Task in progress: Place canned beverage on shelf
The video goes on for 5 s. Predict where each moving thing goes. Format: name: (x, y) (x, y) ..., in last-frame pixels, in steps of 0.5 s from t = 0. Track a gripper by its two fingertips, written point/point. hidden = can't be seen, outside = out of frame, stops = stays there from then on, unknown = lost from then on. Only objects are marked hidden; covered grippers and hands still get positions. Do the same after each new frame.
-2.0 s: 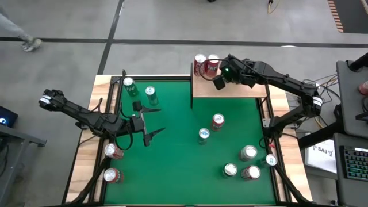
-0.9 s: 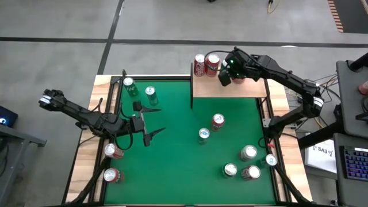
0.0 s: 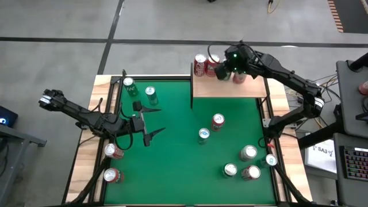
robot's right gripper: (224, 61)/(224, 61) (230, 59)/(230, 59) (229, 63)/(229, 63) (225, 59)/(225, 59) (226, 61)/(226, 61) (229, 60)/(229, 60) (231, 63)/(231, 63) (229, 69)/(229, 69) (227, 64)/(227, 64) (223, 63)/(223, 63) (222, 68)/(222, 68)

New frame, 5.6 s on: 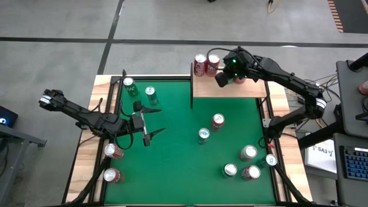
robot's left gripper: (162, 110)/(166, 127) (162, 114)/(166, 129) (171, 126)/(176, 140) (145, 130)/(153, 141) (145, 118)/(150, 132) (152, 96)/(154, 110) (151, 84)/(153, 96) (151, 84)/(154, 96) (149, 86)/(152, 98) (150, 88)/(153, 99) (148, 91)/(151, 97)
robot's right gripper: (222, 70)/(222, 70) (206, 90)/(206, 90) (204, 122)/(204, 122) stops

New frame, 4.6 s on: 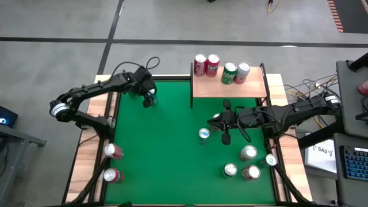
slim blue and silver can: (152, 96) (152, 96) (163, 108) (170, 119) (171, 120) (171, 119) (171, 118) (170, 118) (171, 116) (177, 112) (200, 96)
robot's left gripper: (149, 89)/(153, 99) (148, 92)/(151, 98) (158, 101)/(160, 109) (167, 113)/(168, 122) (168, 115)/(170, 124) (169, 114)/(171, 123) (169, 114)/(171, 122) (168, 114)/(170, 122) (171, 111)/(172, 121) (171, 109)/(173, 121) (166, 103)/(169, 118)
robot's right gripper: (206, 122)/(206, 122) (206, 122)/(206, 122) (199, 120)/(199, 120) (187, 119)/(188, 118) (178, 127)/(179, 117) (174, 124)/(176, 114) (174, 123)/(175, 113) (174, 122)/(176, 112) (173, 124)/(176, 110) (173, 119)/(176, 111) (188, 102)/(192, 95)

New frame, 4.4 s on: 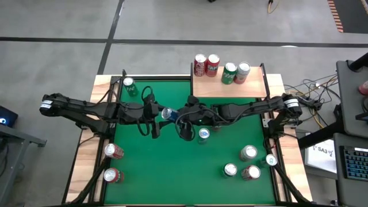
slim blue and silver can: (172, 115) (195, 99) (217, 86) (233, 85) (250, 84) (253, 84) (253, 84) (252, 85) (251, 86) (251, 86) hidden
robot's left gripper: (171, 110)/(173, 121) (168, 104)/(170, 119) (164, 101)/(166, 117) (164, 98)/(169, 113) (159, 97)/(164, 112) (153, 96)/(157, 111) stops
robot's right gripper: (173, 120)/(175, 111) (183, 108)/(186, 100) (221, 86)/(228, 82) (245, 82)/(252, 81) (247, 82)/(254, 83) (248, 82)/(255, 83) (247, 82)/(255, 84) (245, 83)/(255, 84) (244, 81)/(257, 82) (246, 71)/(260, 72) (230, 67)/(243, 63)

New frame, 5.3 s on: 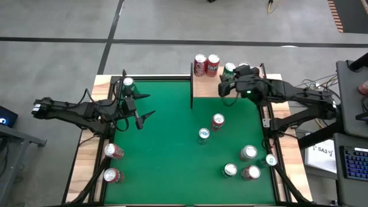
robot's right gripper: (220, 76)/(232, 70) (229, 84)/(239, 81) (237, 84)/(237, 84) (241, 82)/(241, 82) (246, 78)/(246, 78) (246, 76)/(246, 76) (238, 90)/(239, 90) (248, 81)/(248, 81) (245, 83)/(245, 83) (237, 97)/(237, 97) (255, 88)/(255, 88)

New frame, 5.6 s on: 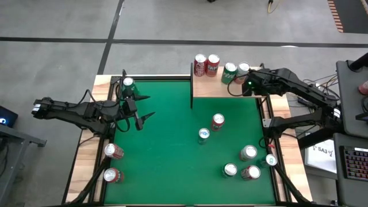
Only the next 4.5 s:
robot's right gripper: (258, 89)/(258, 89) (260, 85)/(260, 85) (255, 82)/(255, 82) (255, 87)/(255, 87) (262, 81)/(262, 81) (262, 79)/(262, 79) (258, 77)/(258, 77) (264, 66)/(265, 66) stops

